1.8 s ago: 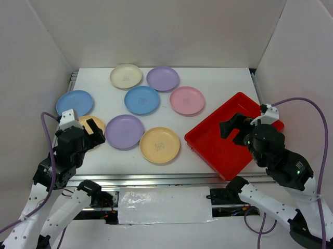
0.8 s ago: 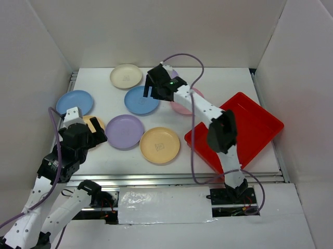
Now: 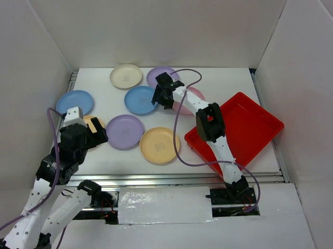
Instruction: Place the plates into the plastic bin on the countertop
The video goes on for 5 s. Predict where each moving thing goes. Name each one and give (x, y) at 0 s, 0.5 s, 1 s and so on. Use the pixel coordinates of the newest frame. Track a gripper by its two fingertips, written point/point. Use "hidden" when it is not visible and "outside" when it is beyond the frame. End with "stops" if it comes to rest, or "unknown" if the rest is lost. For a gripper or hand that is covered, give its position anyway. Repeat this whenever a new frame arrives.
blue plate: (142, 100) (141, 101) (140, 97) (177, 103) (226, 114) (229, 131) stops
yellow plate: (160, 145) (160, 145) (160, 145) (160, 145) (160, 145) (160, 145) (160, 145) (160, 145) (162, 144) (165, 143) (183, 121)
robot's left gripper: (85, 135)/(105, 129) (86, 135)/(106, 129) (87, 135)/(106, 129) (88, 134)/(108, 129) (88, 133)/(108, 129) (90, 133)/(110, 129) (92, 133)/(112, 129) stops
robot's right gripper: (154, 104)/(165, 108) (157, 106)/(158, 107) (156, 105)/(156, 105) (201, 108)/(201, 108) (241, 130)/(241, 130) (239, 132)/(245, 148) (197, 119)/(213, 127) (144, 159)/(159, 147) (145, 157)/(153, 151) (150, 154)/(152, 153) (151, 131)/(151, 131)

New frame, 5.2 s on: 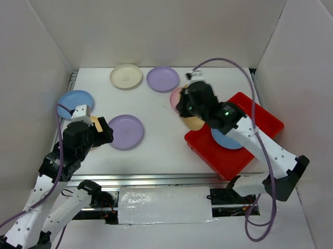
yellow plate: (193, 108) (236, 128) (231, 131) (232, 132) (232, 132) (232, 132) (232, 132) hidden hidden hidden hidden
purple plate: (125, 132) (125, 132) (125, 132) (125, 132) (137, 124) (165, 114) (226, 122) (232, 131) stops
robot's left gripper: (93, 133)/(113, 129) (93, 133)/(112, 129) (93, 133)/(113, 129) (87, 135)/(107, 129) (88, 135)/(108, 129) (88, 135)/(108, 129) (90, 134)/(109, 129) (94, 134)/(114, 129) (147, 127)/(162, 121) (168, 108)/(178, 102) (168, 110)/(168, 110)
robot's right gripper: (177, 106)/(178, 106) (221, 115)/(222, 115) (192, 111)/(211, 115) (135, 129)/(151, 126) (142, 131)/(143, 131) (190, 110)/(190, 110) (241, 136)/(241, 136) (243, 125)/(251, 142) (210, 124)/(220, 134) (192, 136)/(203, 141) (197, 136)/(208, 140)

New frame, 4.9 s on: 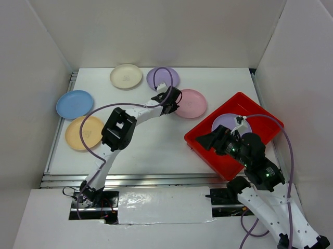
pink plate: (190, 103) (190, 95) (220, 129) (231, 130) stops
yellow plate: (85, 133) (85, 133) (85, 133) (85, 133) (85, 133) (85, 133) (85, 133) (92, 130) (122, 121) (192, 116) (225, 123)
robot's left gripper: (172, 108)/(172, 108) (170, 98)/(170, 98) (203, 124)/(203, 124) (216, 118)/(219, 119) (203, 121)/(219, 122) (107, 125)/(119, 111) (80, 155)/(84, 138) (86, 150)/(87, 147) (104, 141)/(104, 140) (176, 109)/(177, 109) (207, 122)/(209, 122)
robot's right gripper: (196, 136)/(207, 140) (199, 137)/(210, 142) (238, 133)/(245, 141) (236, 135)/(244, 144) (233, 136)/(242, 143) (202, 136)/(212, 141) (198, 139)/(208, 141) (198, 140)/(208, 142) (202, 139)/(211, 140) (217, 133)/(229, 137) (226, 137)/(238, 142)

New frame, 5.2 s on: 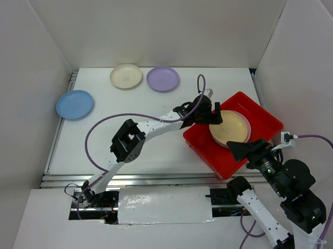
blue plate: (75, 104) (75, 104) (75, 104) (75, 104) (75, 104) (97, 96) (141, 86) (225, 115) (230, 128) stops
robot's left gripper: (206, 120)/(221, 120) (181, 103)/(198, 100) (86, 132)/(93, 115) (76, 137)/(78, 121) (76, 124)/(78, 108) (86, 117)/(86, 117) (126, 96)/(126, 96) (208, 113)/(208, 113) (205, 114)/(217, 114) (171, 101)/(187, 97) (114, 126)/(128, 115)
robot's right gripper: (228, 139)/(239, 144) (224, 140)/(236, 145) (208, 144)/(219, 145) (194, 154)/(201, 149) (191, 154)/(197, 149) (190, 152)/(197, 146) (198, 138)/(209, 138) (234, 135)/(245, 139) (234, 138)/(245, 142) (215, 140)/(227, 141) (180, 103)/(194, 109)

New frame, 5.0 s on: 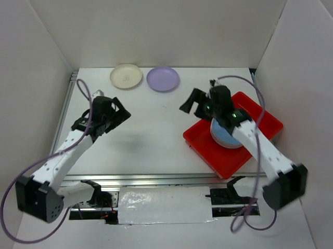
purple plate: (163, 79) (163, 79) (163, 79) (163, 79) (165, 79) (184, 79) (219, 87) (239, 113) (233, 127) stops
robot's left gripper: (116, 124)/(130, 114) (101, 131)/(118, 123) (107, 139)/(124, 134) (107, 137)/(124, 132) (107, 136)/(123, 131) (108, 136)/(124, 132) (104, 135)/(121, 130) (107, 136)/(124, 132) (109, 138)/(126, 133) (110, 124)/(119, 111) (114, 100)/(117, 86)
robot's right gripper: (181, 106)/(196, 113) (176, 73)/(185, 83) (177, 74)/(185, 83) (171, 82)/(176, 89) (175, 89)/(175, 89) (190, 77)/(190, 77) (233, 114)/(233, 114) (248, 128)/(248, 128) (246, 119)/(251, 136) (202, 119)/(208, 125) (183, 143)/(190, 142)

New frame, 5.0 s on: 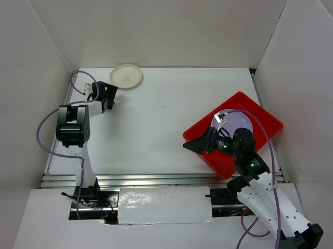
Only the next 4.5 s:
cream plate: (126, 76) (129, 76) (140, 76) (149, 116) (151, 128) (171, 120) (228, 116) (233, 125) stops
robot's left gripper: (114, 101)/(117, 87) (120, 89)/(120, 88) (120, 90)/(120, 90) (129, 123)/(129, 122) (129, 131)/(130, 131) (111, 132)/(129, 128) (100, 136)/(119, 134) (99, 137)/(119, 134) (65, 118)/(89, 111) (54, 146)/(77, 138)
robot's right gripper: (183, 143)/(189, 142) (187, 141)/(196, 141) (190, 123)/(204, 127) (173, 117)/(190, 119) (168, 128)/(174, 129) (190, 123)/(190, 123) (248, 131)/(248, 131) (243, 116)/(252, 132) (237, 117)/(257, 125) (258, 145)/(277, 147)

